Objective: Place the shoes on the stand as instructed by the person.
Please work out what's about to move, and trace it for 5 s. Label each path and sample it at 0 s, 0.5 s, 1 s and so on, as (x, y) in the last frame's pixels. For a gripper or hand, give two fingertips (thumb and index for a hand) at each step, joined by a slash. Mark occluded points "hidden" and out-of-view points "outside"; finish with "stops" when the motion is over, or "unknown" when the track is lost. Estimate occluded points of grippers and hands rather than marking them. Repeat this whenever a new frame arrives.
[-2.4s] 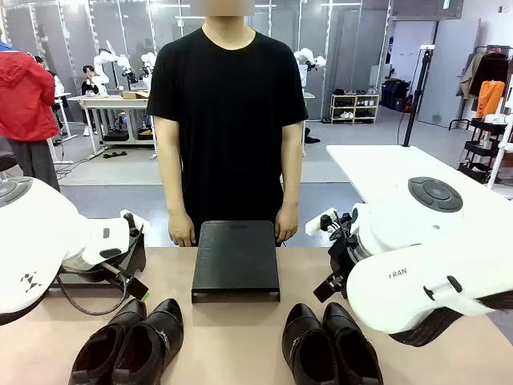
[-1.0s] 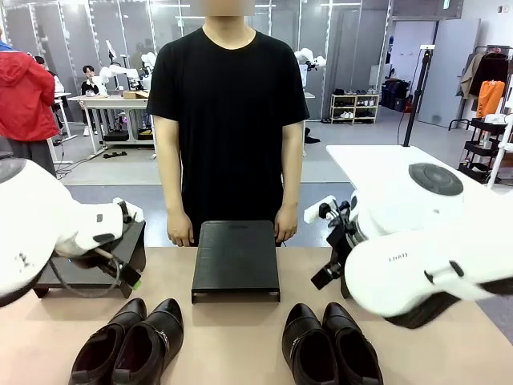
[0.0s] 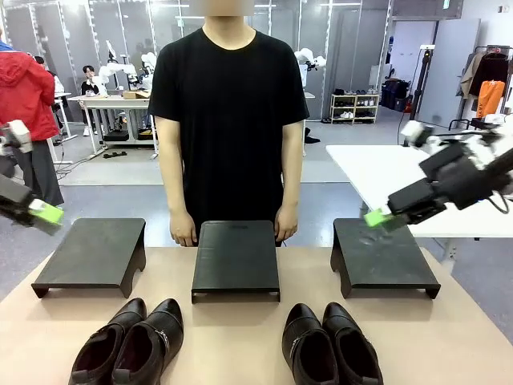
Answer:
hand on the left: (196, 241)/(191, 246) (197, 241)/(192, 246) (198, 240)/(193, 246) (204, 238)/(199, 244) (215, 236)/(210, 242) (221, 234)/(216, 242) (211, 240)/(206, 247) (202, 245)/(196, 252) (209, 242)/(204, 248) (221, 236)/(216, 243) (222, 233)/(216, 241)
hand on the right: (276, 235)/(278, 241) (277, 235)/(279, 241) (278, 235)/(279, 241) (296, 212)/(299, 218) (326, 174)/(332, 179) (349, 146)/(358, 152) (342, 160)/(354, 171) (335, 175)/(350, 190) (338, 178)/(353, 194) stops
robot's left gripper: (57, 220)/(58, 231) outside outside outside stops
robot's right gripper: (386, 229)/(372, 220) (476, 246)/(487, 223) outside outside outside outside outside outside outside outside (484, 240)/(472, 201)

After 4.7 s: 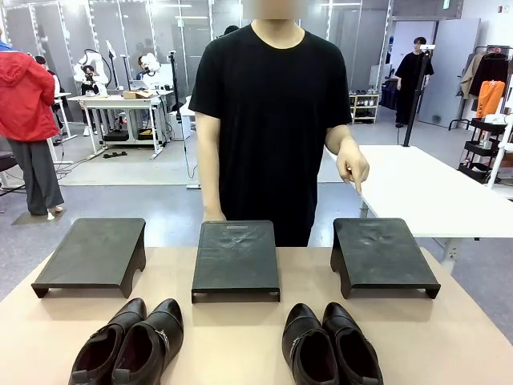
pair of black leather shoes: (333, 347) (333, 347) (333, 347) (333, 347) (333, 347) (333, 347) (333, 347) (333, 347) (332, 347) (331, 347) (343, 334)
hand on the left: (226, 233)/(220, 241) (214, 236)/(208, 243) (202, 241)/(196, 246) stops
hand on the right: (346, 179)/(360, 195) (340, 177)/(355, 192) (336, 178)/(350, 192) (331, 178)/(345, 193) stops
robot's right gripper: outside (451, 246)/(432, 211) (400, 277)/(364, 255) (387, 329)/(342, 315) (372, 341)/(326, 329) (362, 349)/(316, 339) (357, 364)/(311, 358) (335, 373)/(325, 372) (336, 375)/(325, 374) (334, 374)/(329, 374) (341, 353)/(336, 353)

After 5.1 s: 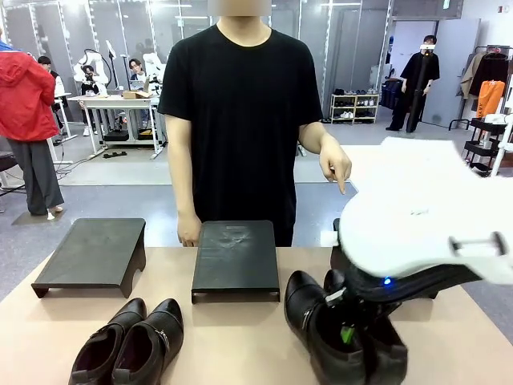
pair of black leather shoes: (345, 330) (371, 302) (375, 295) (376, 290) (375, 261) (370, 232) (377, 223) (376, 227) (376, 233) (377, 237) (377, 237)
hand on the right: (331, 178)/(343, 193) (329, 177)/(341, 192) (328, 175)/(342, 189) (329, 173)/(343, 188) (327, 171)/(341, 186) (325, 168)/(337, 182) (327, 165)/(339, 178) (330, 165)/(342, 178) (331, 167)/(343, 179) (331, 168)/(344, 180) (324, 175)/(337, 188)
robot's right gripper: (348, 343)/(343, 344) (374, 311)/(370, 311) (379, 301)/(375, 301) (380, 306)/(376, 306) (381, 255)/(377, 254) (374, 233)/(370, 233) (382, 224)/(378, 224) (381, 230)/(377, 229) (379, 236)/(376, 236) (388, 239)/(370, 238) (393, 236)/(369, 234)

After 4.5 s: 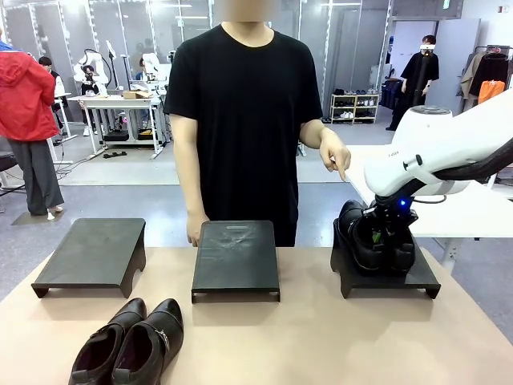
hand on the left: (208, 240)/(200, 246) (206, 240)/(198, 246) (203, 240)/(197, 246) (200, 241)/(195, 246) (203, 238)/(197, 244) (210, 234)/(204, 239) (218, 229)/(211, 235) (217, 229)/(210, 236) (201, 241)/(194, 247) (189, 243)/(184, 248) (182, 237)/(176, 242)
hand on the right: (331, 168)/(344, 180) (324, 175)/(337, 188) (312, 193)/(323, 206) (305, 224)/(312, 231) (307, 236)/(313, 240) (308, 236)/(314, 241) (310, 236)/(315, 242) (305, 237)/(310, 244) (290, 235)/(295, 241) (281, 236)/(287, 242) (279, 236)/(284, 243)
robot's right gripper: (388, 239)/(370, 238) (393, 236)/(369, 234) (400, 232)/(366, 230) (400, 233)/(366, 230) (400, 233)/(366, 230) (400, 233)/(366, 230) (400, 233)/(366, 230) (410, 199)/(375, 192) (460, 220)/(435, 197) outside outside

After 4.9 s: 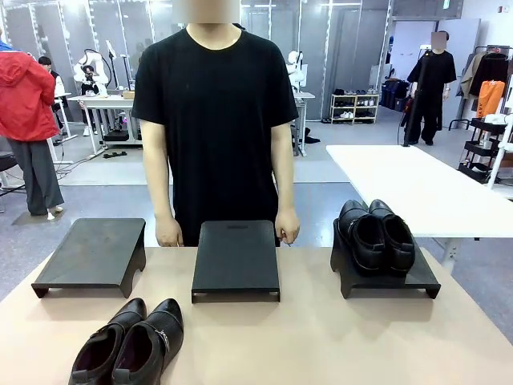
hand on the left: (181, 244)/(175, 248) (185, 208)/(183, 217) (189, 172)/(191, 186) (202, 177)/(206, 198) (210, 187)/(213, 211) (215, 186)/(217, 208) (221, 183)/(220, 204) (226, 180)/(224, 200) (226, 180)/(223, 200) (218, 178)/(216, 197) (208, 175)/(208, 194)
hand on the right: (279, 237)/(285, 243) (277, 236)/(283, 243) (276, 235)/(281, 242) (275, 232)/(280, 239) (279, 232)/(285, 237) (288, 234)/(294, 240) (299, 237)/(304, 243) (310, 240)/(315, 246) (313, 241)/(317, 247) (302, 241)/(307, 247) (288, 241)/(293, 246)
robot's left gripper: outside outside outside outside outside outside (5, 243)/outside (67, 281)/(31, 293) (102, 294)/(62, 298) (103, 294)/(64, 298) (115, 310)/(76, 314)

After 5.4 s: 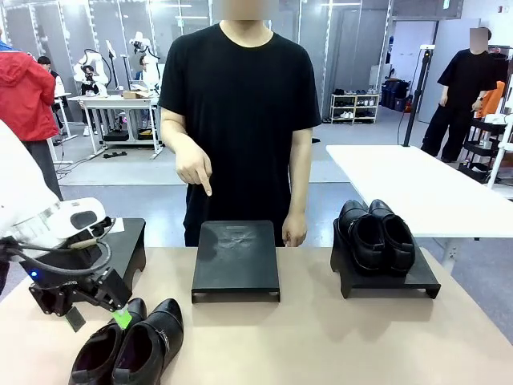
pair of black leather shoes: (128, 346) (128, 346) (128, 346) (128, 346) (127, 346) (125, 345) (121, 334) (117, 295) (121, 283) (156, 264) (192, 246)
hand on the left: (210, 176)/(210, 195) (211, 176)/(212, 196) (214, 177)/(214, 197) (215, 177)/(215, 198) (213, 178)/(213, 199) (212, 179)/(212, 200) (213, 178)/(212, 199) (214, 177)/(213, 197) (217, 177)/(217, 197) (225, 177)/(224, 197) (233, 177)/(231, 197)
hand on the right: (285, 241)/(290, 246) (287, 241)/(293, 246) (289, 241)/(294, 246) (290, 241)/(295, 246) (289, 241)/(294, 246) (289, 240)/(294, 246) (289, 240)/(294, 246) (289, 238)/(294, 245) (289, 237)/(295, 244) (292, 236)/(297, 243) (294, 235)/(300, 241)
robot's left gripper: (124, 325)/(82, 327) (127, 337)/(83, 339) (136, 352)/(92, 353) (140, 357)/(97, 358) (133, 372)/(101, 372) (122, 372)/(113, 372) (118, 360)/(114, 360) (115, 299)/(110, 299) (112, 297)/(108, 298) (128, 293)/(124, 294) (193, 252)/(188, 252)

